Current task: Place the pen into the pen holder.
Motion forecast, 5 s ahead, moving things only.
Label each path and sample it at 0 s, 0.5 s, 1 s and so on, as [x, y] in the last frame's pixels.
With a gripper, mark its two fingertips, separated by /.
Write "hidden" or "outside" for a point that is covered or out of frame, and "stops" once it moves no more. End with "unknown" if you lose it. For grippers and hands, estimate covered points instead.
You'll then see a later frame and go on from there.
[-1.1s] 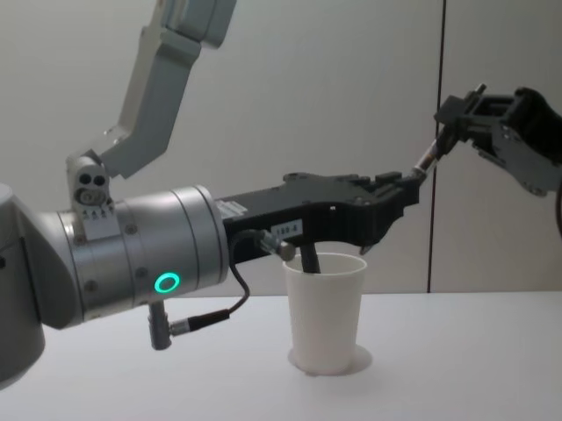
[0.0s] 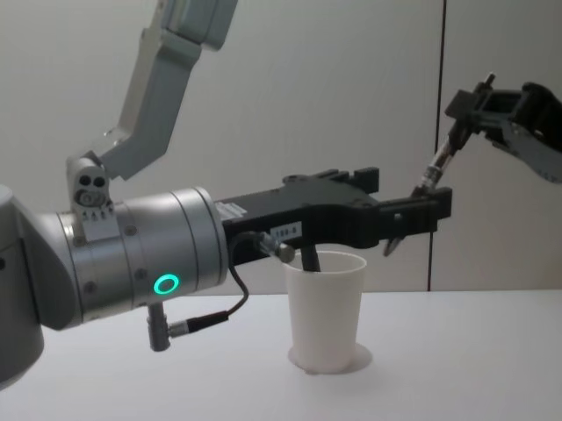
black and clear pen: [439, 165] [454, 155] [452, 149] [450, 143] [430, 145] [413, 153] [391, 166] [370, 178] [357, 186] [350, 197] hidden
right gripper: [456, 104]/[477, 101] [465, 95]/[485, 88] [458, 92]/[477, 84] [450, 89]/[469, 80] [430, 92]/[447, 82] [414, 98]/[429, 89] [392, 114]/[406, 106] [371, 130]/[384, 122] [356, 144]/[368, 136] [346, 155]/[360, 147] [341, 158]/[366, 152]

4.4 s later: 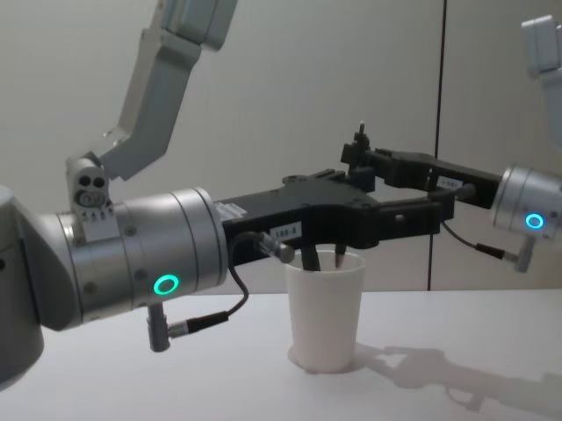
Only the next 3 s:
right gripper: [347, 154]/[359, 146] [342, 157]/[365, 151] [337, 160]/[371, 156] [360, 154]/[393, 150] [385, 154]/[421, 149] [412, 162]/[450, 154] [426, 166]/[466, 157]

